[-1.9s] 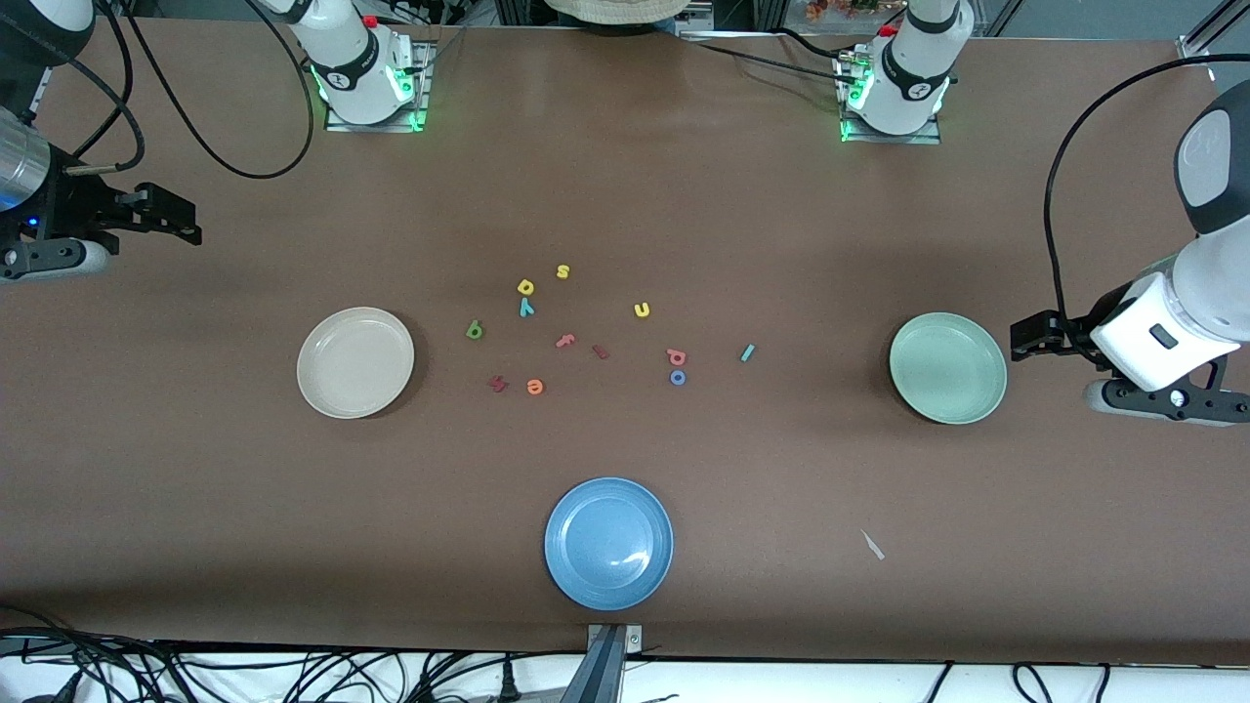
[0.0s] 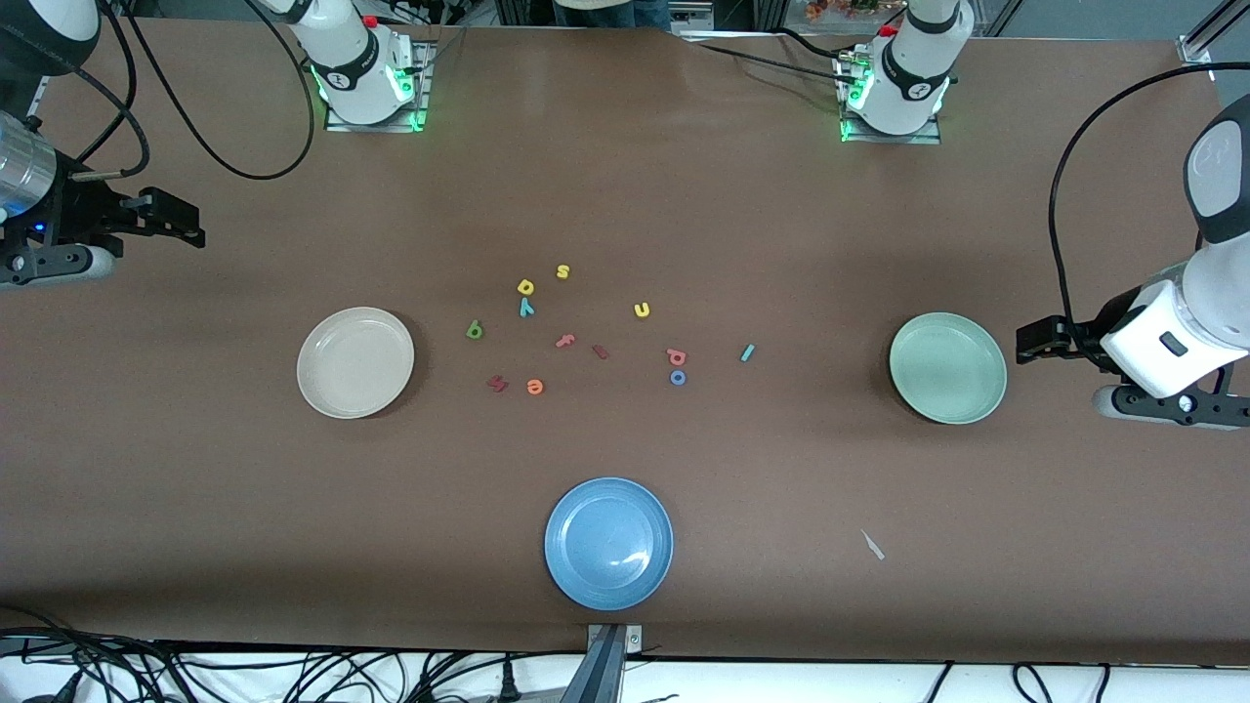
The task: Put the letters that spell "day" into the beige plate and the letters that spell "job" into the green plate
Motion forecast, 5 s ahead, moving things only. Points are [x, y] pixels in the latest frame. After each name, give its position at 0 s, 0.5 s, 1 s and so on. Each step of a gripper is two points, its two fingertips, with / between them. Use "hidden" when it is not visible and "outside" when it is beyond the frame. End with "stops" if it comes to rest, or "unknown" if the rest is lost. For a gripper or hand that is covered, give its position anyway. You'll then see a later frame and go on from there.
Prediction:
robot's left gripper: [1020, 355]/[1097, 363] [1019, 356]/[1095, 364] [1020, 356]/[1096, 364] [1020, 356]/[1096, 364] [1020, 356]/[1096, 364] [1020, 356]/[1096, 364] [1020, 356]/[1096, 364] [1020, 356]/[1096, 364] [987, 371]/[1055, 379] [953, 371]/[1020, 384] [866, 354]/[924, 375]

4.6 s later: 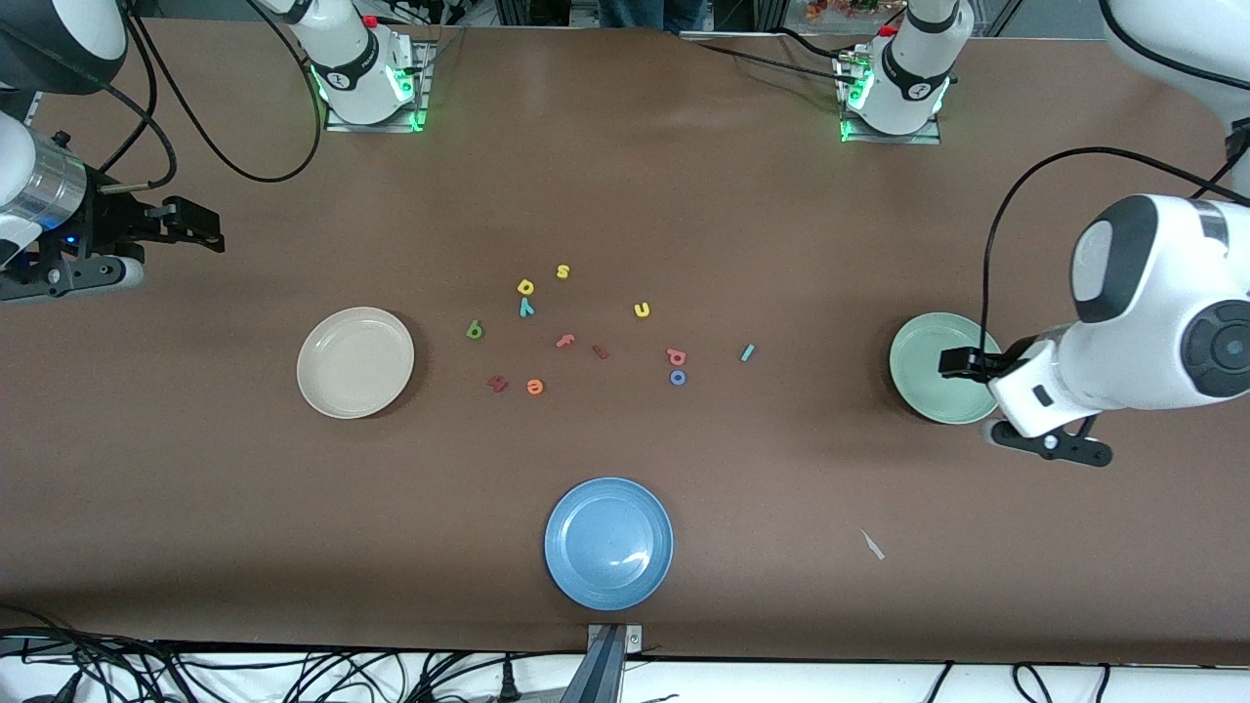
robot's left gripper: [945, 370]/[1011, 384] [853, 349]/[910, 370] [762, 339]/[813, 360] [746, 347]/[788, 363] [732, 343]/[766, 356] [733, 344]/[758, 352] [736, 346]/[753, 351] [752, 350]/[756, 351] [892, 326]/[896, 326] [982, 332]/[986, 332] [976, 349]/[990, 350]
robot's right gripper: [147, 256]/[219, 245] [147, 256]/[219, 245] [147, 256]/[220, 245] [147, 256]/[220, 245] [151, 257]/[223, 246] [226, 270]/[297, 260] [314, 302]/[381, 293] [401, 358]/[458, 347] [421, 349]/[472, 339] [464, 336]/[511, 329] [464, 337]/[510, 331]

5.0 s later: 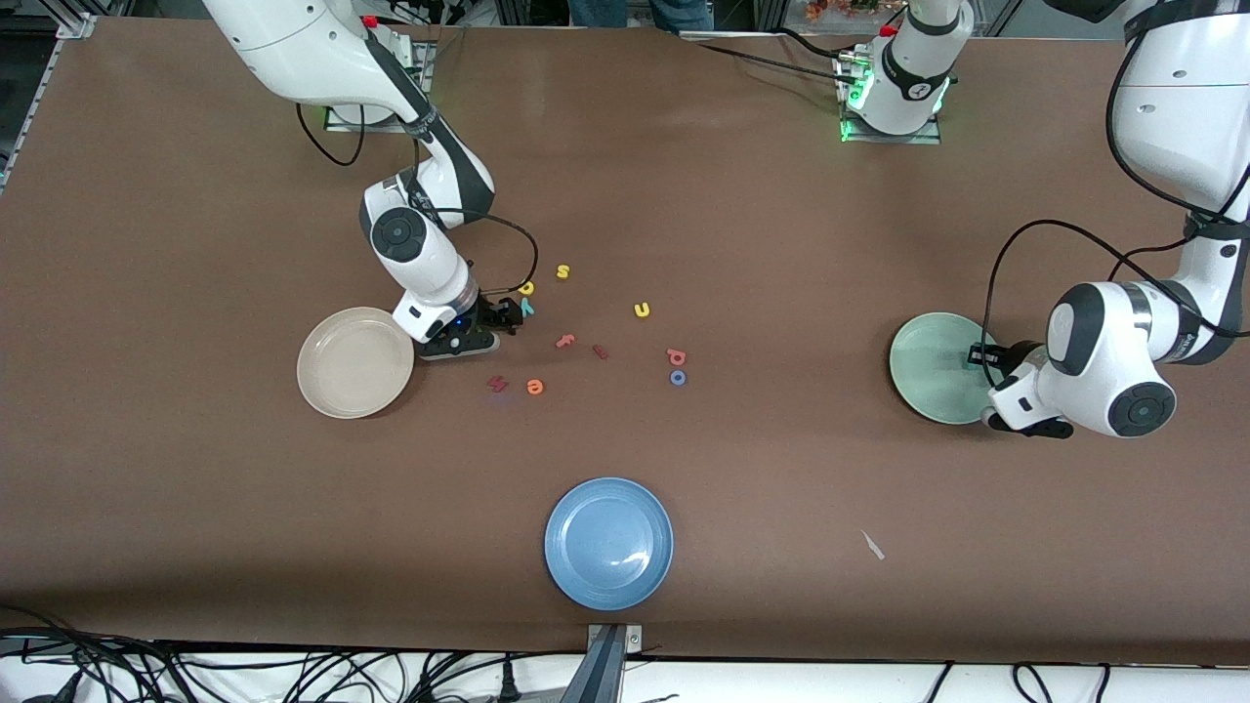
robot's left gripper: [977, 348]/[988, 349] [965, 371]/[1014, 379] [860, 374]/[914, 372] [710, 359]/[763, 354] [652, 367]/[700, 360] [648, 358]/[690, 352] [657, 356]/[691, 353] [664, 357]/[687, 355] [676, 358]/[691, 356] [818, 349]/[836, 347] [926, 343]/[943, 343]
robot's right gripper: [464, 337]/[511, 331] [468, 338]/[499, 334] [471, 336]/[489, 334] [433, 336]/[449, 334] [375, 346]/[392, 342] [350, 350]/[391, 339] [451, 316]/[495, 311] [503, 304]/[545, 299] [509, 307]/[546, 301] stops

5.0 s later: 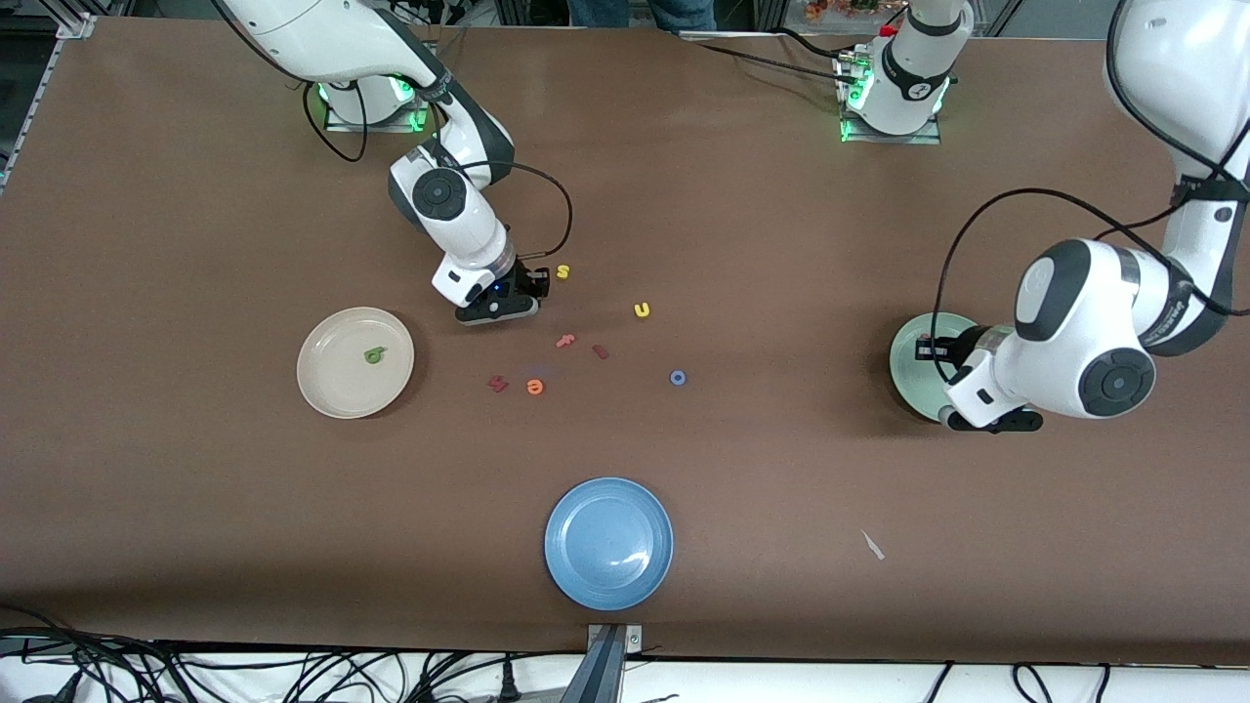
robot's left gripper: [923, 343]/[940, 343] [939, 349]/[956, 350] [902, 359]/[952, 359] [771, 365]/[823, 348] [688, 382]/[730, 354] [664, 386]/[698, 361] [668, 387]/[689, 371] [671, 382]/[682, 374] [693, 398]/[704, 390] [820, 372]/[834, 367] [904, 341]/[918, 340]
robot's right gripper: [514, 308]/[537, 304] [518, 309]/[528, 307] [474, 323]/[485, 320] [363, 341]/[374, 337] [356, 341]/[373, 335] [351, 339]/[393, 327] [440, 300]/[483, 298] [499, 272]/[538, 281] [510, 271]/[547, 280] stops

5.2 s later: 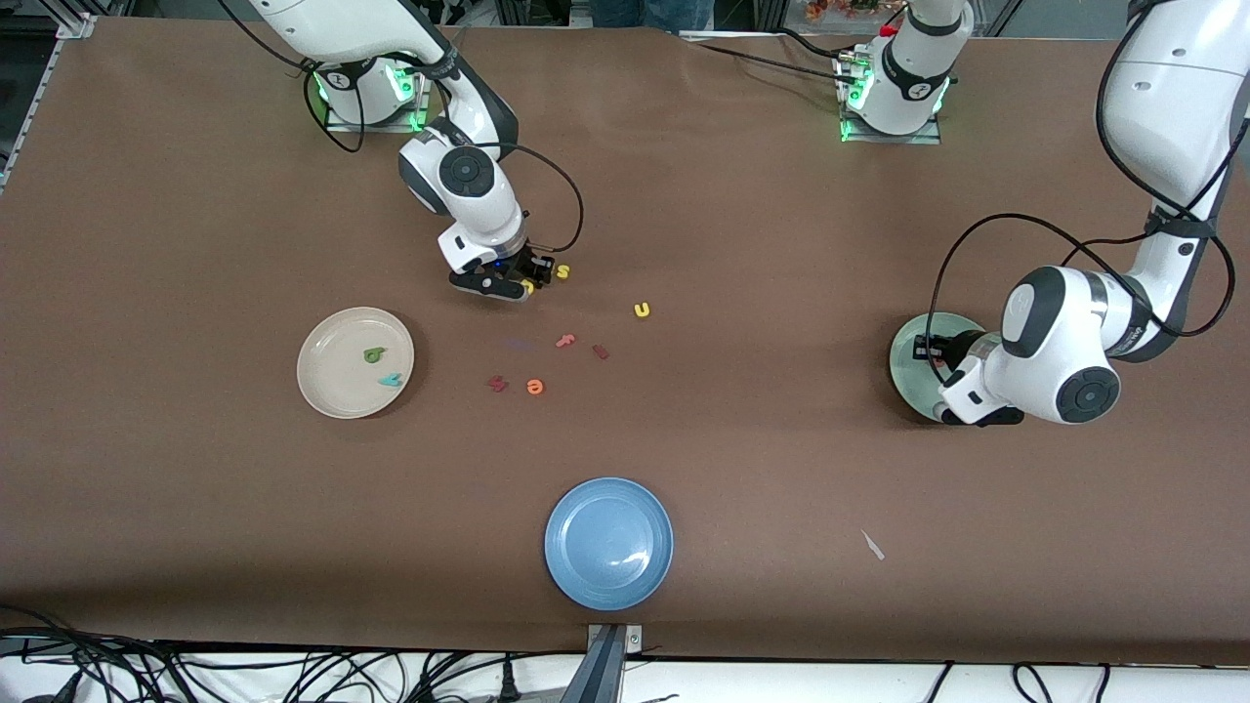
yellow letter a: [525, 287] [525, 287] [525, 287] hidden hidden hidden hidden [355, 355] stops
robot's left gripper: [918, 340]/[931, 340] [909, 334]/[925, 334] [935, 361]/[988, 362] [988, 363]/[1055, 365] [1000, 365]/[1071, 370] [995, 355]/[1069, 362] [992, 349]/[1067, 357] [973, 334]/[1050, 340] [976, 332]/[1053, 338] [989, 328]/[1065, 331] [990, 330]/[1065, 333]
robot's right gripper: [509, 278]/[539, 284] [509, 281]/[537, 287] [518, 285]/[533, 288] [494, 296]/[508, 299] [372, 322]/[388, 321] [326, 335]/[342, 332] [308, 336]/[359, 327] [281, 338]/[339, 329] [225, 279]/[294, 271] [134, 254]/[207, 247] [142, 253]/[216, 245]

